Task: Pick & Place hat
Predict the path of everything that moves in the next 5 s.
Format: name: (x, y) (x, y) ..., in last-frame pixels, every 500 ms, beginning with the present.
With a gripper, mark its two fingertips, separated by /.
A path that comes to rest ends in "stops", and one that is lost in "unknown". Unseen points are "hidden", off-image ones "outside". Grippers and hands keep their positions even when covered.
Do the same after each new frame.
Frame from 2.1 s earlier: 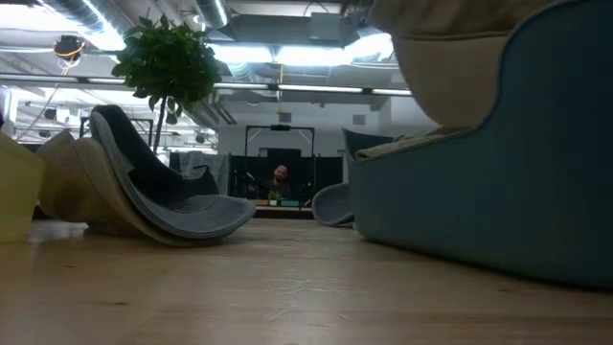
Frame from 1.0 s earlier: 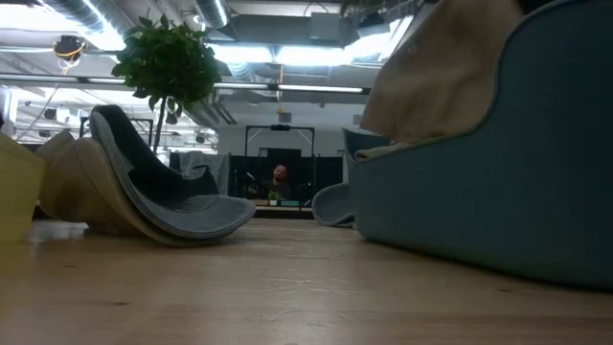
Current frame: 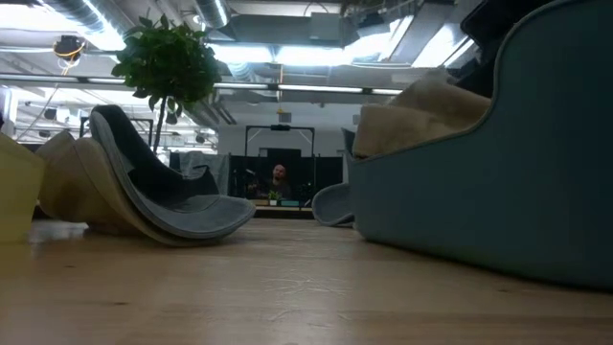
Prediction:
dark gray baseball cap: (163, 182) (163, 182) (163, 182) (163, 182) (163, 182) (163, 182) (165, 183) (168, 184) (175, 160) (201, 102) (223, 77)
robot's left gripper: outside outside outside (265, 12)/(263, 5) (233, 12)/outside (127, 50)/(101, 39) (113, 110)/(83, 109) (121, 127)/(96, 128) (120, 129)/(118, 129) (188, 23)/(187, 22) outside
robot's right gripper: (446, 95)/(443, 97) (440, 102)/(429, 114) (434, 79)/(423, 95) outside/(404, 23) outside/(368, 7) outside/(372, 17) outside/(375, 28) outside/(374, 28) outside/(374, 27) outside outside

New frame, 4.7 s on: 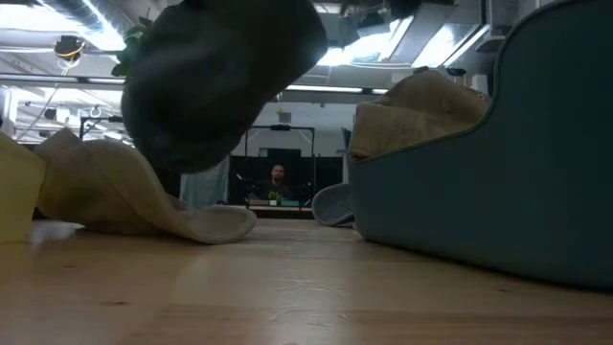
dark gray baseball cap: (216, 75) (227, 78) (237, 81) (275, 81) (327, 78) (335, 73) (308, 74) (299, 69) (293, 64) (287, 57) (285, 50)
robot's left gripper: (201, 8)/(201, 7) outside outside outside outside outside (206, 47)/(220, 47) (194, 70)/(219, 62) (218, 87)/(235, 65) (223, 96)/(239, 74) (248, 80)/(255, 53)
robot's right gripper: outside outside outside (346, 23)/(346, 23) (356, 37)/(357, 37) (333, 31)/(334, 32) (325, 20)/(325, 20) (324, 8)/(324, 9) outside outside outside

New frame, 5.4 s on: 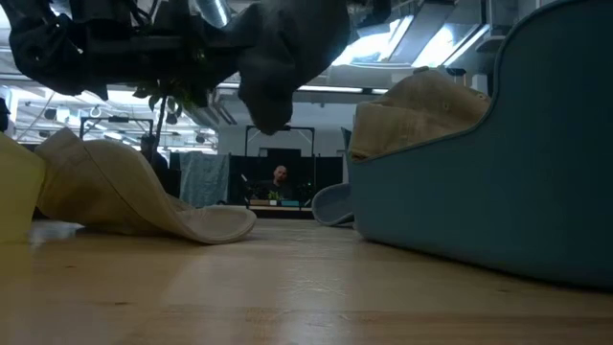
dark gray baseball cap: (289, 50) (292, 50) (250, 46) (209, 41) (182, 55) (130, 26) (69, 1) (13, 35) (7, 58) (6, 74) (4, 88)
robot's left gripper: (254, 58)/(254, 44) (254, 43)/(253, 41) (240, 4)/(239, 1) outside outside outside outside outside outside outside outside
robot's right gripper: outside outside (341, 8)/(345, 14) (353, 24)/(360, 35) (350, 9)/(354, 27) (350, 9)/(354, 28) (349, 18)/(353, 36) (343, 37)/(348, 52) (341, 33)/(346, 49) (340, 31)/(345, 47) (338, 29)/(344, 45)

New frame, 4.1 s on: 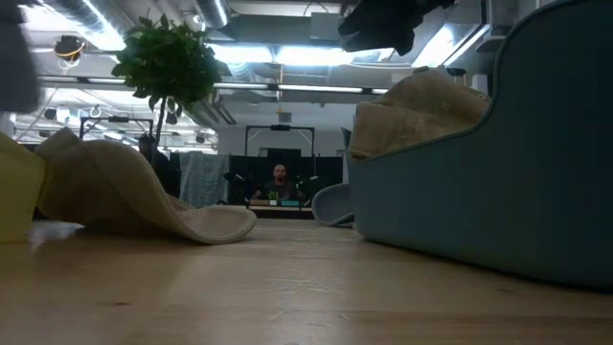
dark gray baseball cap: (8, 62) (6, 77) (4, 91) (2, 105) (5, 95) (8, 86) (5, 99) (3, 108) stops
robot's right gripper: (340, 32)/(345, 48) (340, 31)/(345, 47) (337, 27)/(343, 43) (336, 24)/(341, 41) (336, 24)/(342, 41) (336, 24)/(342, 41) (336, 24)/(341, 41) (338, 28)/(343, 44) (341, 38)/(345, 52) (345, 56)/(350, 69) (333, 34)/(338, 49)

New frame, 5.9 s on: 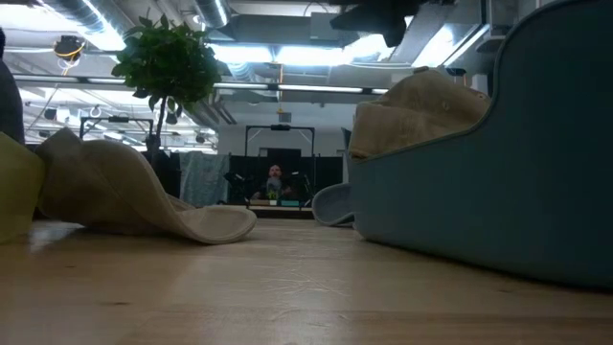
tan baseball cap: (126, 192) (126, 192) (126, 192) (126, 192) (152, 169) (200, 123) (223, 111) (257, 113) (242, 106) (280, 101) (341, 96)
robot's left gripper: outside outside (158, 74)/(118, 60) (138, 165)/(100, 176) (149, 180)/(147, 181) (210, 85)/(209, 84) (229, 58)/(228, 57) (221, 41)/(220, 43) (199, 13)/(198, 7) (201, 24)/(200, 17) (216, 54)/(219, 49)
robot's right gripper: (329, 0)/(332, 23) outside/(339, 7) (329, 13)/(332, 42) (298, 45)/(307, 74) (287, 17)/(295, 48) (281, 16)/(286, 35) (287, 37)/(287, 40) (287, 49)/(287, 49) (311, 58)/(311, 58) (337, 69)/(338, 69) (365, 37)/(366, 38)

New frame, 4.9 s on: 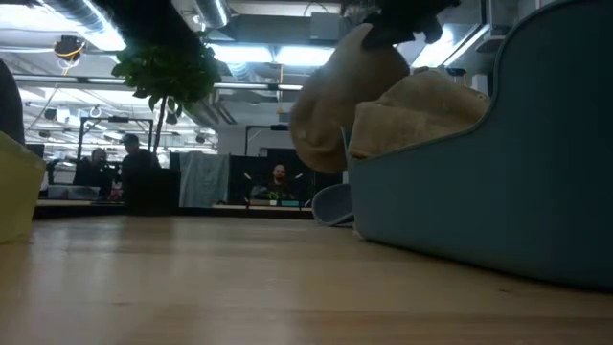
tan baseball cap: (347, 100) (319, 81) (307, 67) (305, 57) (305, 53) (298, 51) (300, 57) (305, 65) stops
robot's left gripper: (201, 54)/(204, 51) (244, 67)/(248, 60) (242, 96)/(257, 82) (259, 80)/(272, 64) (261, 83)/(262, 82) (260, 39)/(260, 39) outside outside (222, 53)/(232, 36) (239, 81)/(257, 67) (258, 102)/(274, 86)
robot's right gripper: (363, 45)/(364, 46) (358, 24)/(359, 26) (353, 13)/(354, 15) outside outside (351, 1)/(352, 3) (351, 4)/(351, 5) (352, 16)/(352, 18) (351, 15)/(352, 16) (351, 15)/(351, 17) (343, 13)/(344, 15)

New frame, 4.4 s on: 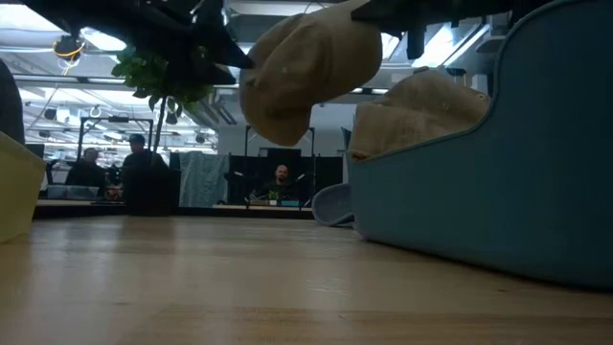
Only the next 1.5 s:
robot's left gripper: (237, 81)/(253, 67) (254, 102)/(271, 87) (270, 91)/(277, 79) (265, 67)/(266, 65)

